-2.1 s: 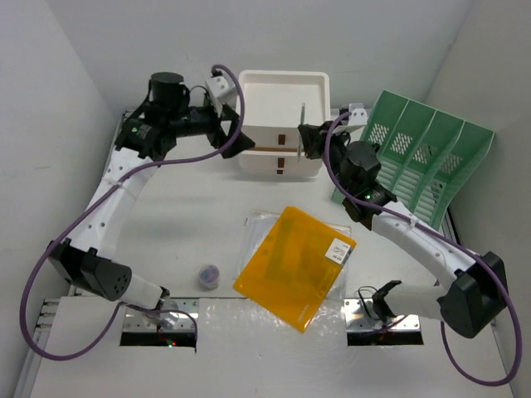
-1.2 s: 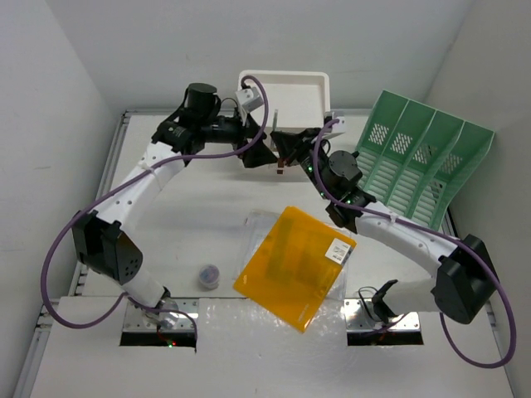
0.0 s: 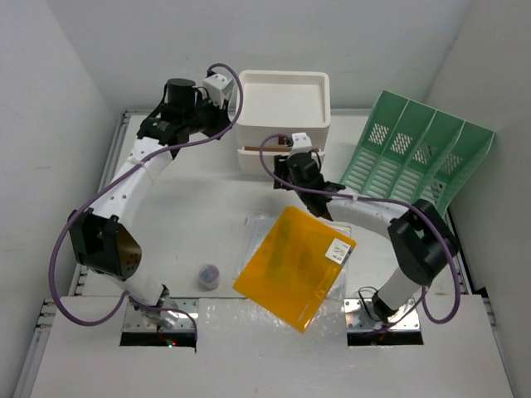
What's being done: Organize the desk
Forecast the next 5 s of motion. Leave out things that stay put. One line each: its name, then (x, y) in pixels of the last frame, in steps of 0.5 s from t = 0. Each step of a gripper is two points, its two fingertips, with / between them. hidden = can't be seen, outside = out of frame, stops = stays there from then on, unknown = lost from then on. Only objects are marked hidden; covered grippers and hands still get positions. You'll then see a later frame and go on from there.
robot's left gripper: (230, 123)/(232, 124) (230, 125)/(232, 126) (232, 126)/(234, 127) (232, 129)/(234, 131) (243, 133)/(245, 135) (267, 142)/(274, 164) (256, 128)/(272, 152) (209, 69)/(238, 79) (231, 96)/(242, 100) (230, 94)/(238, 96) (236, 96)/(242, 99)
robot's right gripper: (276, 172)/(293, 169) (277, 163)/(290, 162) (281, 160)/(285, 160) (282, 167)/(283, 167) (282, 181)/(282, 181) (283, 183)/(283, 183) (283, 183)/(283, 183) (283, 183)/(284, 183) (282, 181)/(282, 181) (278, 161)/(278, 161) (276, 149)/(276, 149)

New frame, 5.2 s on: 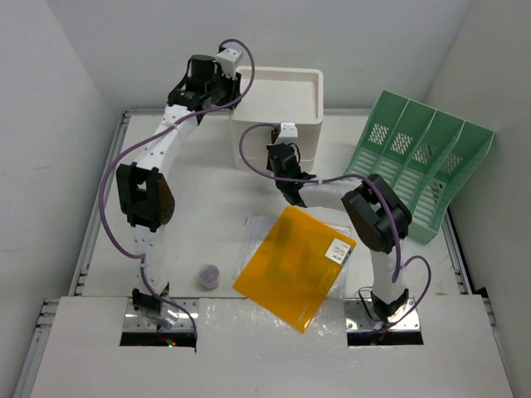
robot's left gripper: (236, 96)/(242, 99) (236, 97)/(242, 98) (236, 97)/(242, 98) (236, 97)/(242, 98) (236, 96)/(242, 98) (237, 97)/(243, 98) (237, 97)/(243, 98) (231, 104)/(250, 112) (211, 107)/(234, 123) (202, 132)/(224, 147) (179, 123)/(204, 136)
robot's right gripper: (276, 149)/(276, 149) (275, 159)/(290, 160) (268, 164)/(279, 165) (272, 164)/(278, 164) (274, 165)/(275, 165) (271, 186)/(272, 186) (264, 199)/(275, 197) (230, 234)/(246, 209) (206, 289)/(205, 259) (209, 286)/(209, 269) (218, 227)/(225, 211)

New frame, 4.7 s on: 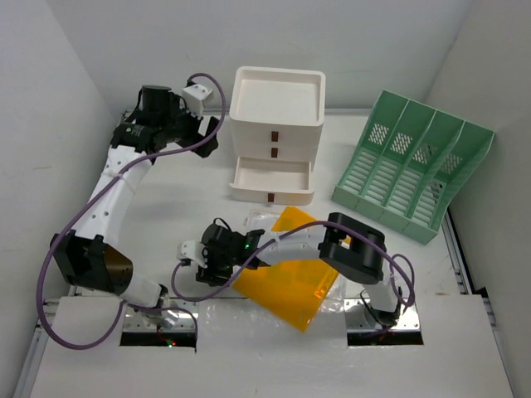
robot's left gripper: (194, 129)/(217, 144) (177, 123)/(203, 135) (180, 125)/(205, 137) (183, 126)/(207, 138) (200, 108)/(223, 119) (223, 93)/(248, 104) (233, 96)/(243, 100) (236, 96)/(241, 98) (234, 96)/(245, 100) (226, 94)/(251, 105) (292, 198)/(295, 221)
robot's right gripper: (210, 283)/(210, 265) (250, 179)/(264, 169) (258, 179)/(273, 174) (251, 179)/(273, 172) (260, 172)/(275, 166) (275, 209)/(275, 209) (274, 196)/(275, 196) (279, 169)/(279, 169) (283, 163)/(285, 162) (308, 205)/(334, 202) (341, 227)/(365, 232)

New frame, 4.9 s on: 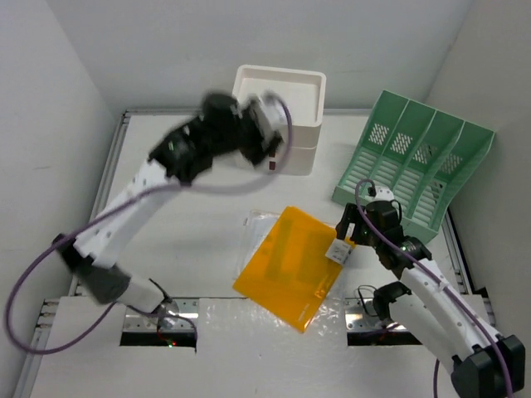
orange folder: (295, 268) (295, 268) (295, 268) (295, 268) (295, 266) (293, 259) (293, 255) (292, 245) (294, 235) (294, 236) (289, 241)
robot's left gripper: (267, 129)/(278, 148) (280, 279)/(271, 302) (300, 299)/(292, 321) (303, 315)/(294, 333) (308, 316)/(304, 327) (307, 313)/(305, 319) (308, 301)/(307, 303) (311, 284)/(311, 285) (311, 270)/(311, 271) (313, 273)/(313, 274) (322, 275)/(322, 276)
robot's right gripper: (337, 227)/(362, 231) (345, 227)/(368, 232) (346, 229)/(367, 235) (348, 228)/(368, 234) (349, 227)/(369, 233) (350, 227)/(369, 232) (345, 231)/(368, 237) (328, 229)/(345, 241) (338, 223)/(356, 237) (326, 227)/(338, 243) (319, 230)/(320, 232)

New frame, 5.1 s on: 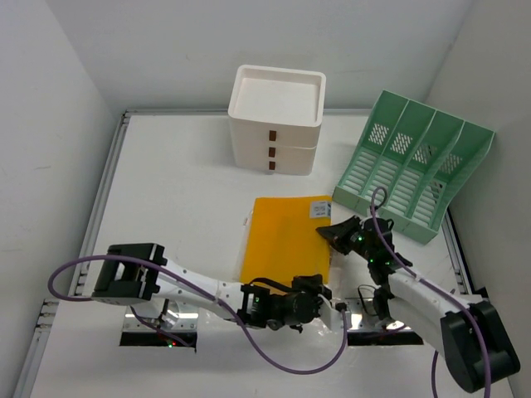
orange folder: (287, 243) (301, 229) (324, 199) (363, 160) (399, 136) (405, 132) (395, 145) (393, 151) (400, 151) (404, 153) (398, 152)
robot's left gripper: (321, 276)/(321, 277) (309, 268)/(305, 304) (270, 202)/(282, 236) (256, 185)/(273, 217) (244, 171)/(267, 198) (237, 165)/(261, 191) (235, 163)/(260, 189) stops
robot's right gripper: (318, 230)/(318, 231) (322, 222)/(324, 223) (336, 184)/(340, 183) (373, 155)/(378, 154) (414, 122)/(420, 122) (407, 123)/(412, 124) (391, 147)/(400, 149) (398, 136)/(411, 140) (409, 132)/(413, 133) (409, 133)/(411, 134) (420, 123)/(422, 123)

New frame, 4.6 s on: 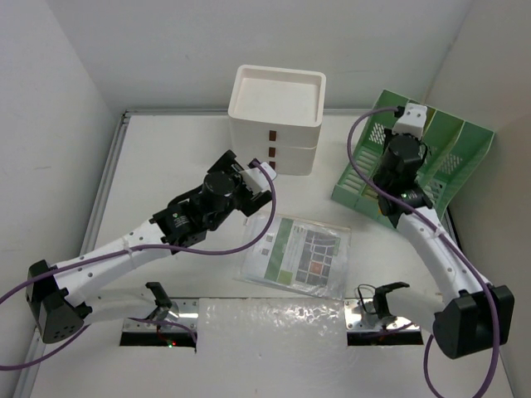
orange folder: (402, 154) (398, 152) (394, 150) (391, 147) stops
clear document pouch: (295, 255) (295, 255) (295, 255) (295, 255) (295, 255) (293, 257) (292, 258) (289, 258) (285, 255) stops
robot's left gripper: (233, 161)/(258, 187) (234, 161)/(258, 188) (235, 162)/(259, 188) (238, 183)/(254, 207) (247, 207)/(262, 222) (263, 213)/(265, 216) (258, 219)/(261, 223) (252, 224)/(252, 225) (252, 214)/(252, 215) (251, 216)/(251, 217) (252, 212)/(253, 213)
robot's right gripper: (409, 133)/(411, 133) (419, 123)/(421, 124) (394, 141)/(404, 143) (378, 140)/(413, 143) (367, 172)/(401, 173) (365, 176)/(397, 177) (363, 177)/(396, 177) (341, 186)/(368, 176) (296, 225)/(306, 199) (283, 231)/(288, 211) (277, 230)/(280, 218)

